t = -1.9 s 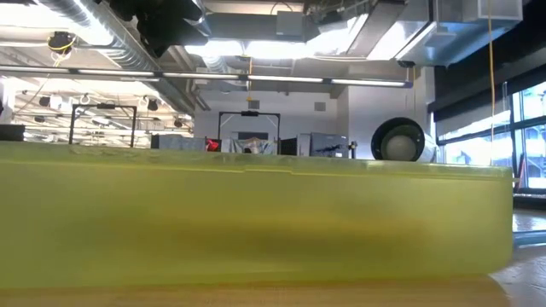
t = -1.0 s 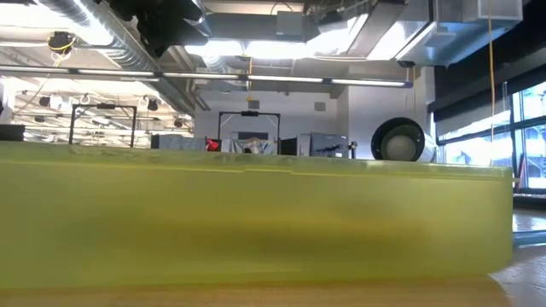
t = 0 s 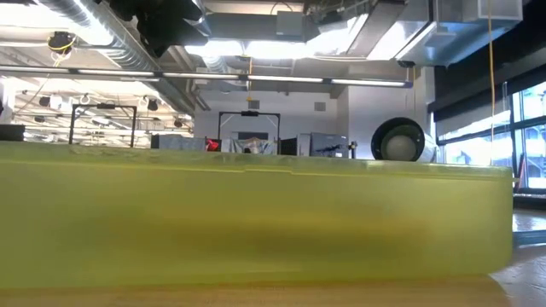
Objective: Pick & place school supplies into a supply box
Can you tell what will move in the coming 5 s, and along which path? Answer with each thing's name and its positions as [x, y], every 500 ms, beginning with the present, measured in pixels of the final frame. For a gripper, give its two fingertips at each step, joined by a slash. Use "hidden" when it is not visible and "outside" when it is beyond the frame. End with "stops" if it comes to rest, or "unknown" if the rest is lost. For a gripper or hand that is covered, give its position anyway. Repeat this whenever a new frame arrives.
wooden pencil: hidden hidden hidden hidden [522, 287] hidden hidden [462, 20] [290, 65] hidden hidden
robot's right gripper: outside outside outside outside outside outside outside outside [387, 54]/[383, 57] [327, 117]/[326, 119] [340, 162]/[339, 165]

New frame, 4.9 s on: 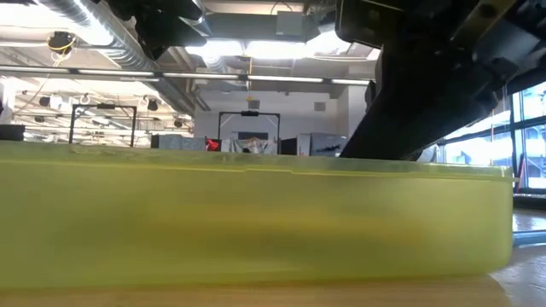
blue pen: [529, 238] [529, 238] [529, 238] [529, 238] [526, 240] [523, 241] hidden [456, 16] [419, 40] [348, 86] [277, 131]
robot's right gripper: [337, 162]/[336, 163] [358, 165]/[354, 169] [454, 38]/[440, 48] [517, 46]/[468, 70] outside/[488, 148] outside/[497, 238] [534, 246]/[518, 242] [481, 54]/[472, 61] outside [222, 37]/[224, 46] [241, 119]/[242, 124]

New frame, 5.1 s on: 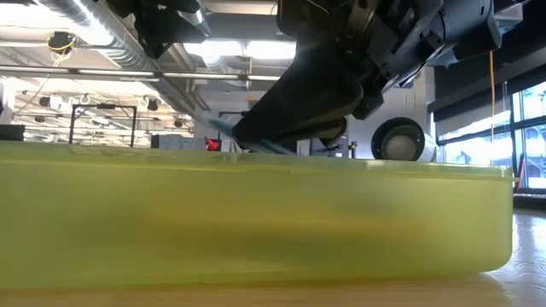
robot's left gripper: [205, 38]/[198, 12] [205, 38]/[198, 12] [209, 37]/[204, 13] [213, 32]/[211, 7] [210, 105]/[210, 97] [220, 154]/[212, 154] [206, 194]/[198, 196] [202, 198]/[199, 199] [201, 183]/[201, 183] [217, 105]/[217, 104] [212, 111]/[212, 110]
robot's right gripper: [241, 119]/[242, 124] [250, 145]/[252, 152] [299, 26]/[289, 52] [435, 18]/[413, 41] [387, 31]/[383, 45] [375, 43]/[374, 56] [373, 47]/[373, 59] [374, 50]/[374, 61] [377, 53]/[377, 65] [385, 71]/[385, 83] [390, 67]/[389, 81]

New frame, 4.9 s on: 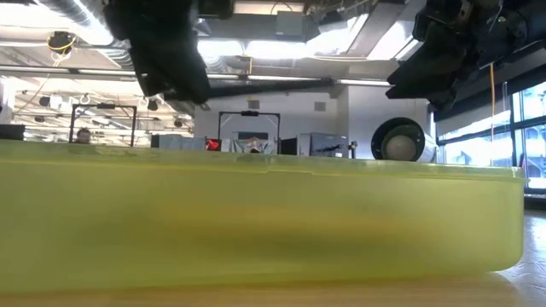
robot's left gripper: [208, 100]/[208, 100] [185, 170]/[185, 170] [170, 204]/[169, 203] [155, 202]/[151, 198] [171, 201]/[162, 196] [214, 95]/[206, 84] [205, 41]/[201, 18] [194, 52]/[190, 34] stops
robot's right gripper: [389, 67]/[388, 80] [395, 72]/[394, 86] [395, 71]/[393, 86] [396, 66]/[395, 89] [391, 54]/[391, 88] [368, 19]/[368, 58] [343, 123]/[362, 136] [345, 188]/[369, 192] [348, 192]/[371, 194] [374, 209]/[389, 206] [381, 208]/[387, 207]

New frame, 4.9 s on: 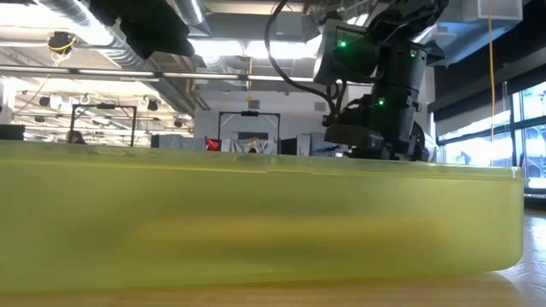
yellow highlighter: hidden hidden [375, 159] [285, 41] [293, 49] [294, 168] [294, 219] [290, 247] stops
robot's left gripper: [195, 52]/[189, 37] [190, 57]/[183, 42] [184, 23]/[175, 5] [182, 6]/outside [182, 6]/outside outside outside outside outside outside [189, 14]/[184, 0]
robot's right gripper: [380, 209]/[387, 208] [377, 188]/[380, 187] [379, 164]/[383, 164] [292, 29]/[294, 39] [351, 19]/[346, 38] [383, 169]/[374, 174] [387, 174]/[374, 181] [395, 146]/[378, 160] [383, 64]/[392, 68] [404, 111]/[432, 108] [382, 159]/[410, 160]

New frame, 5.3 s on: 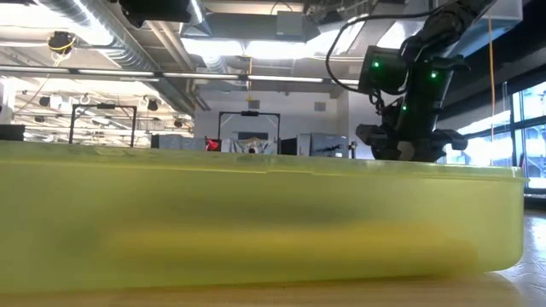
translucent yellow-green supply box: [258, 217] [258, 217] [258, 217] [258, 217] [258, 217] [258, 217] [258, 217] [259, 217] [267, 216] [275, 215] [280, 214]
yellow highlighter: [290, 247] [290, 247] [290, 247] [290, 247] [290, 247] [290, 247] [290, 247] [292, 247] [303, 243] [314, 239] [320, 236]
pink-handled scissors: hidden hidden hidden hidden hidden hidden hidden [372, 39] [325, 70] [277, 101] [249, 119]
robot's left gripper: [191, 16]/[188, 5] [191, 17]/[188, 5] [191, 17]/[188, 5] [191, 17]/[188, 5] [191, 16]/[188, 4] [187, 12]/outside stops
robot's right gripper: [386, 164]/[409, 165] [392, 170]/[411, 170] [393, 194]/[412, 193] [396, 195]/[402, 194] [376, 173]/[382, 173] [307, 78]/[312, 82] outside outside outside [218, 88]/[210, 92] [232, 91]/[219, 98]

